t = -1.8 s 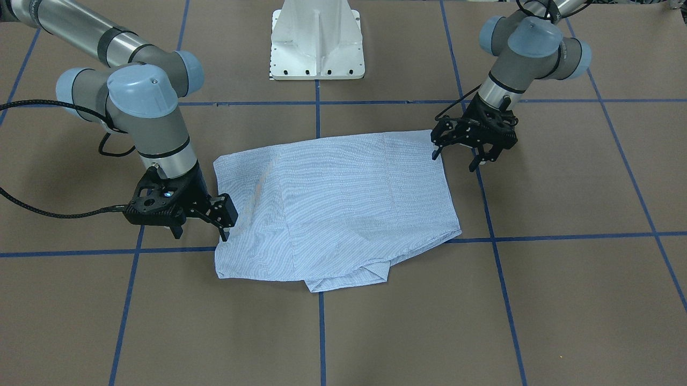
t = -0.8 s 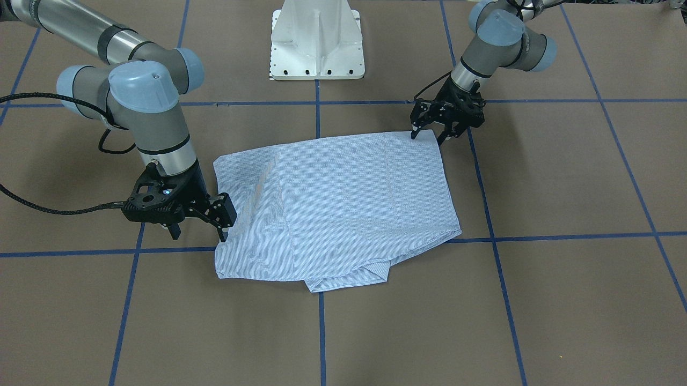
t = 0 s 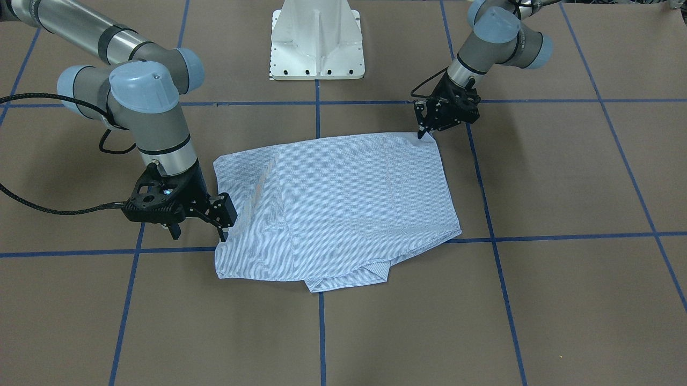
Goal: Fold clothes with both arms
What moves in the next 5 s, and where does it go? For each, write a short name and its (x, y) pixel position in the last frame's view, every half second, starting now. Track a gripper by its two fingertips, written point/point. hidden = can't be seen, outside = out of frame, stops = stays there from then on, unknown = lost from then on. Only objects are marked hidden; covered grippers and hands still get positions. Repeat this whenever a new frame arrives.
light blue striped shirt: (335, 208) (356, 217) (374, 234) (384, 261) (385, 264) (386, 267) stops
robot's left gripper: (422, 139)/(418, 138) (444, 157)/(444, 157) (491, 243)/(490, 242) (490, 339)/(489, 339) (507, 352)/(481, 346) (546, 300)/(499, 286) (549, 286)/(503, 272) stops
robot's right gripper: (223, 240)/(179, 238) (224, 240)/(180, 237) (226, 238)/(182, 236) (228, 237)/(185, 235) (242, 230)/(201, 227) (300, 200)/(264, 190) (326, 175)/(297, 161) (332, 180)/(304, 165) (331, 185)/(304, 169) (333, 188)/(306, 173) (333, 190)/(307, 175)

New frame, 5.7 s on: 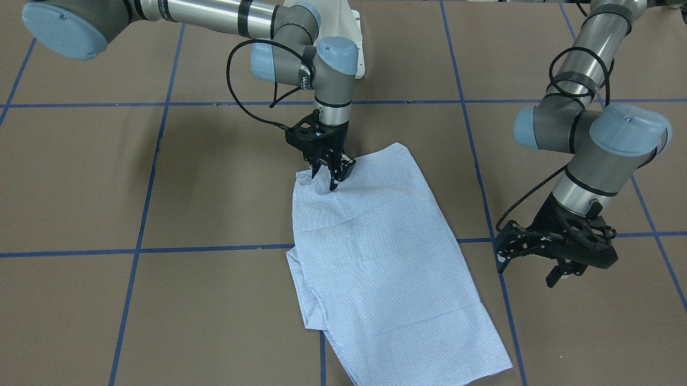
robot's left gripper: (546, 284)/(500, 271) (546, 284)/(500, 271) (546, 284)/(500, 271) (546, 283)/(500, 270) (547, 283)/(501, 270) (547, 283)/(501, 270) (547, 283)/(501, 270) (547, 283)/(501, 270) (545, 282)/(500, 269) (492, 222)/(452, 209) (414, 145)/(383, 136)
robot's right gripper: (333, 190)/(314, 178) (331, 187)/(322, 182) (326, 183)/(322, 181) (322, 182)/(293, 169) (321, 185)/(290, 172) (321, 183)/(293, 171) (317, 185)/(294, 174) (313, 184)/(301, 178) (309, 179)/(308, 178) (295, 166)/(295, 166) (296, 163)/(295, 163)

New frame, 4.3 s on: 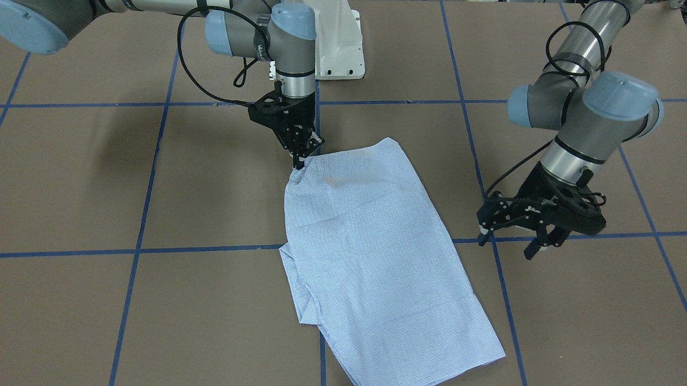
light blue striped shirt: (381, 263) (379, 261) (377, 259) (377, 259) (377, 259) (377, 259) (374, 253) (352, 209) (331, 165) (330, 173) (332, 186)
robot's left gripper: (525, 258)/(481, 245) (434, 161)/(401, 150) (405, 142)/(376, 137) (401, 148)/(374, 145) (394, 144)/(367, 141) (392, 143)/(367, 140) (377, 141)/(373, 141) (360, 111)/(360, 111) (348, 52)/(348, 51) (367, 73)/(367, 73) (390, 151)/(390, 151)
robot's right gripper: (299, 169)/(299, 169) (296, 164)/(295, 163) (295, 164)/(294, 163) (295, 164)/(294, 164) (295, 164)/(294, 164) (295, 164)/(295, 164) (295, 163)/(295, 163) (286, 133)/(285, 133) (273, 69)/(272, 69) (266, 76)/(266, 76) (285, 138)/(284, 138)

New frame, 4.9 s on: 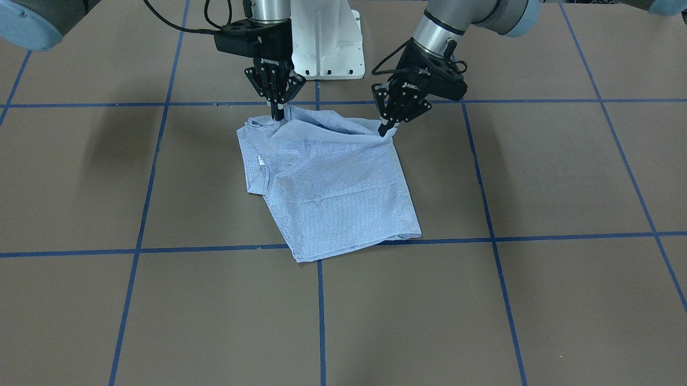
light blue striped shirt: (331, 182) (336, 196) (338, 200) (339, 204) stops
robot's left gripper: (383, 137)/(383, 137) (397, 183)/(397, 183) (404, 214)/(404, 214) (407, 235)/(407, 235) (410, 238)/(408, 238) (432, 239)/(402, 233) (511, 218)/(469, 204) (661, 199)/(611, 181) outside outside outside
robot's right gripper: (279, 123)/(278, 122) (306, 184)/(305, 183) (319, 230)/(318, 230) (315, 249)/(314, 249) (314, 255)/(305, 251) (299, 264)/(262, 253) (164, 246)/(114, 244) outside outside outside outside

